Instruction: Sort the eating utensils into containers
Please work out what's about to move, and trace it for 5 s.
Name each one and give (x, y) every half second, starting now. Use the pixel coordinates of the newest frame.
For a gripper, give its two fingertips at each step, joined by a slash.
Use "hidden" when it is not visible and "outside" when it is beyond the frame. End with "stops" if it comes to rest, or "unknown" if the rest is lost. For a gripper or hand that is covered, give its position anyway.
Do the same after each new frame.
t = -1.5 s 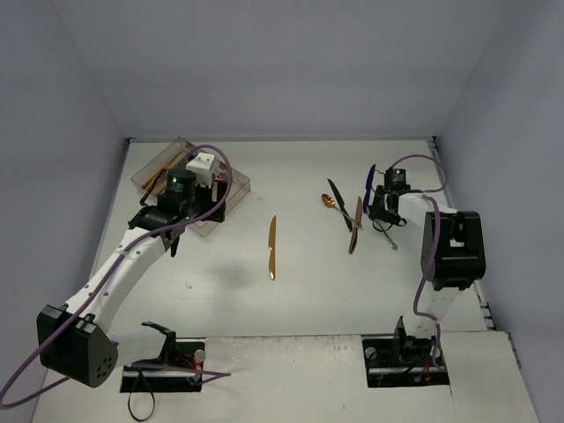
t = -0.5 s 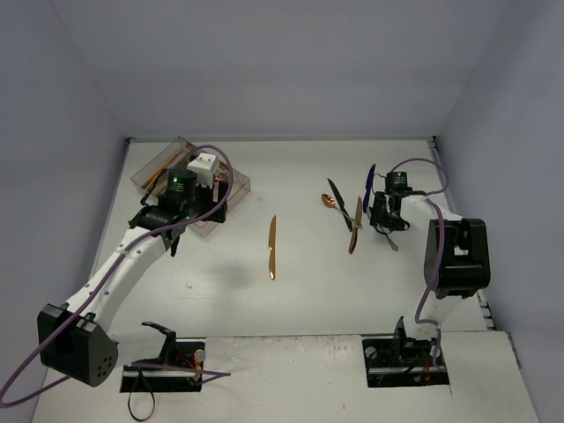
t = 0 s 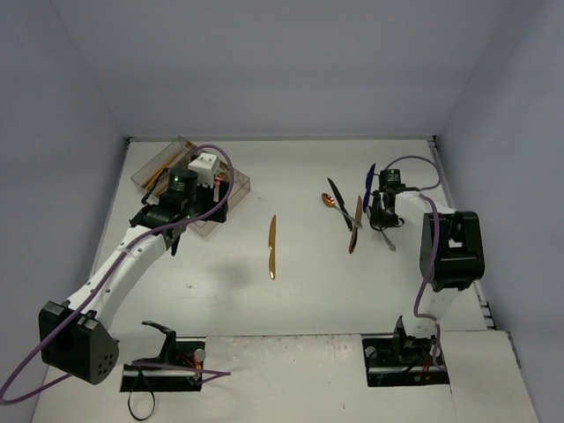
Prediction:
silver spoon: (380, 228) (358, 220) (336, 211) (326, 206) hidden hidden (196, 197) (195, 199) hidden hidden hidden
robot's left gripper: (202, 202)/(225, 207) (216, 203)/(237, 209) (287, 208)/(307, 219) (315, 216)/(327, 223) (313, 218)/(313, 218) (235, 188)/(235, 188) (194, 192)/(194, 192) (189, 186)/(198, 192) (194, 168)/(212, 173) (207, 214)/(224, 220) (209, 212)/(226, 218)
robot's right gripper: (375, 227)/(380, 227) (373, 224)/(373, 224) (340, 197)/(340, 197) (325, 199)/(325, 199) (319, 196)/(327, 200) (323, 209)/(334, 213) (333, 215)/(345, 219) (335, 221)/(348, 224) (336, 211)/(349, 210) (330, 205)/(341, 202) (330, 211)/(335, 209)

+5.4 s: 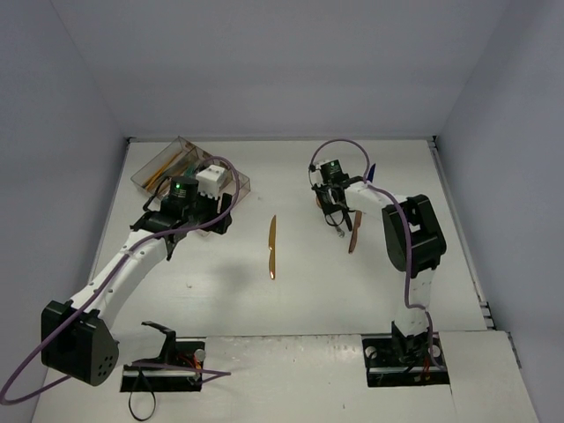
gold spoon with silver handle: (330, 217) (305, 206) (287, 208) (286, 204) hidden hidden (199, 193) stops
robot's left gripper: (212, 214)/(229, 220) (251, 216)/(266, 221) (280, 217)/(295, 222) (290, 221)/(290, 221) (261, 213)/(261, 213) (190, 187)/(190, 187) (187, 194)/(191, 197) (208, 177)/(223, 182) (257, 233)/(281, 238) (266, 249)/(280, 251) (271, 252)/(281, 254)
robot's right gripper: (327, 212)/(327, 212) (303, 202)/(303, 202) (287, 202)/(287, 202) (287, 196)/(287, 196) (289, 198)/(301, 201) (330, 209)/(342, 213) (330, 216)/(343, 218) (332, 219)/(345, 222) (340, 223)/(354, 226) (345, 225)/(359, 228) (345, 228)/(360, 230)

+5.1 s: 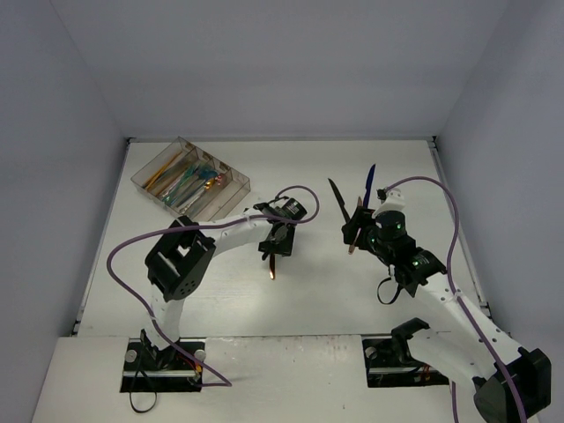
gold knife: (272, 248) (276, 247) (256, 213) (228, 194) (215, 193) (216, 197) (216, 202) (218, 205) stops
robot's left gripper: (271, 252)/(280, 254) (275, 251)/(276, 252) (264, 231)/(265, 231) (214, 190)/(216, 190) (213, 196)/(214, 196) (213, 199)/(215, 200) (211, 204)/(212, 205) (208, 199)/(220, 206) (199, 190)/(220, 196) (201, 209)/(222, 215) (205, 210)/(225, 216)
robot's right gripper: (345, 228)/(360, 230) (346, 228)/(361, 230) (346, 228)/(361, 231) (347, 229)/(362, 231) (349, 232)/(364, 234) (352, 231)/(367, 234) (352, 229)/(367, 232) (352, 224)/(367, 227) (357, 220)/(369, 222) (358, 222)/(367, 224) (356, 226)/(364, 229)

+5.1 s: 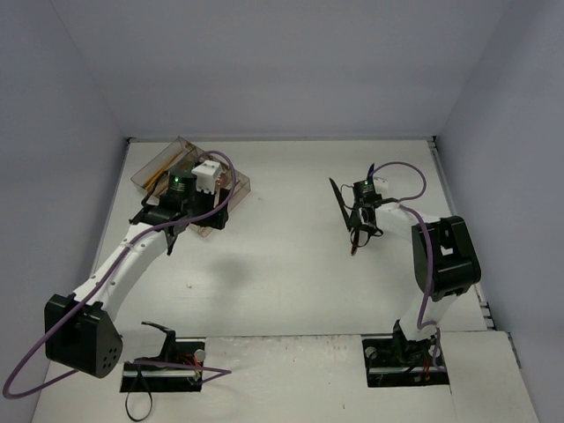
copper knife: (358, 227) (359, 227) (356, 225) (347, 215) (326, 198) (317, 201) (313, 199) (294, 196) (249, 190) (222, 196) (221, 204)
robot's left gripper: (205, 210)/(225, 216) (205, 210)/(225, 216) (205, 210)/(225, 216) (223, 214)/(242, 220) (281, 209)/(298, 214) (303, 214)/(319, 220) (309, 220)/(317, 223) (307, 224)/(307, 224) (234, 210)/(234, 211) (208, 217)/(208, 217) (201, 209)/(210, 217)
robot's right gripper: (357, 227)/(364, 229) (356, 231)/(362, 233) (353, 229)/(354, 229) (351, 227)/(352, 227) (321, 204)/(322, 204) (315, 205)/(316, 205) (312, 205)/(313, 205) (310, 206)/(313, 207) (335, 204)/(343, 208) (336, 217)/(345, 221) (339, 221)/(349, 225)

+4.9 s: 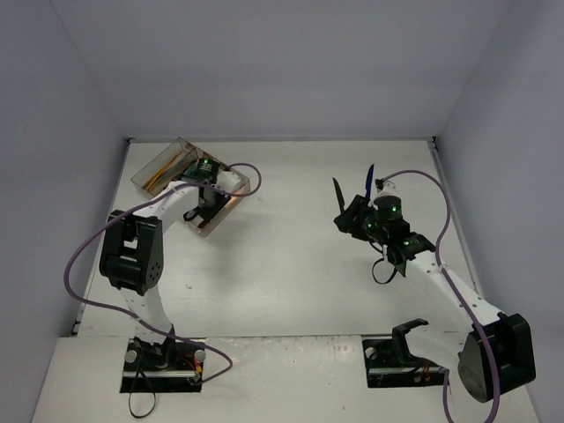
blue knife: (368, 189) (368, 189) (368, 189) (368, 189) (368, 188) (367, 194) (359, 203) (331, 201) (319, 201) (313, 200) (296, 204)
robot's left gripper: (204, 213)/(209, 217) (194, 187)/(211, 197) (187, 204)/(214, 211) (182, 202)/(210, 207) (184, 203)/(212, 209) (188, 204)/(215, 210) (224, 209)/(248, 218) (277, 213)/(299, 220) (297, 218)/(317, 225) (309, 224)/(314, 225) (291, 226)/(291, 226)
robot's right gripper: (337, 221)/(347, 224) (351, 206)/(363, 210) (370, 194)/(381, 198) (367, 189)/(375, 191) (368, 190)/(371, 191) (368, 192)/(369, 192) (358, 210)/(360, 210) (331, 203)/(333, 204) (318, 204)/(319, 205) (311, 203)/(312, 203) (307, 204)/(316, 206)

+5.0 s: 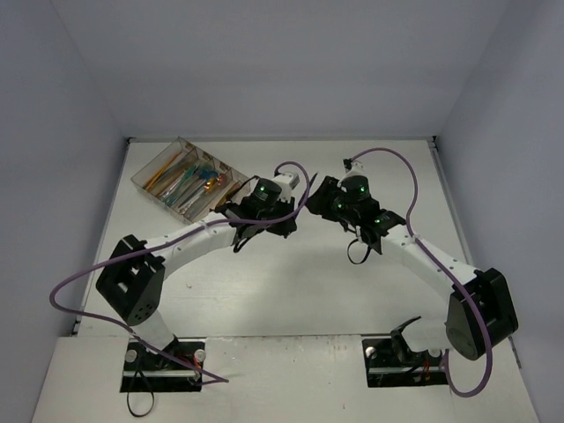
blue knife: (301, 205) (218, 182) (217, 201) (222, 208) stops
black knife: (341, 204) (341, 204) (341, 204) (341, 204) (341, 204) (341, 204) (339, 204) (333, 208) (323, 207) (312, 203) (301, 198)
robot's left gripper: (294, 227)/(294, 227) (211, 205)/(212, 206) (206, 218)/(206, 218) (204, 210)/(210, 216) (185, 178)/(208, 187) (178, 209)/(206, 215) (179, 207)/(206, 213) (191, 210)/(217, 214) (244, 215)/(267, 223) (277, 211)/(300, 220) (283, 215)/(299, 219)
robot's right gripper: (307, 203)/(315, 206) (327, 200)/(337, 203) (335, 210)/(345, 214) (336, 215)/(346, 218) (340, 207)/(351, 209) (339, 211)/(350, 211) (338, 206)/(344, 206) (336, 207)/(338, 207) (313, 210)/(315, 210) (300, 200)/(301, 201) (297, 197)/(298, 198)

